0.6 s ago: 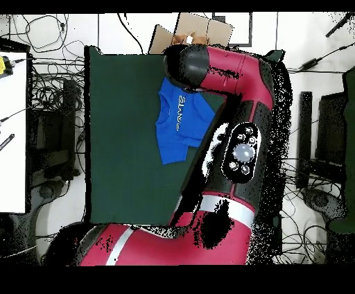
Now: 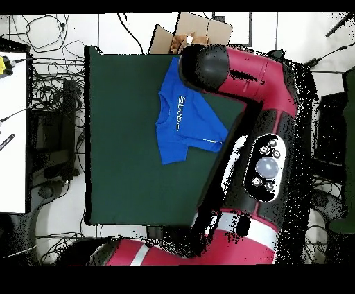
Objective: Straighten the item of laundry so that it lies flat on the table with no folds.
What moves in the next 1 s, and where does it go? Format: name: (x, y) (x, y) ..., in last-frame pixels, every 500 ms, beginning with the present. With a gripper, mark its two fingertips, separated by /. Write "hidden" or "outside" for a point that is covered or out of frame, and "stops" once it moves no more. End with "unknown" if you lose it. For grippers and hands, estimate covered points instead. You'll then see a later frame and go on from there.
gripper: (220, 58)/(233, 61) (212, 62)/(226, 64) (184, 63)/(198, 63)

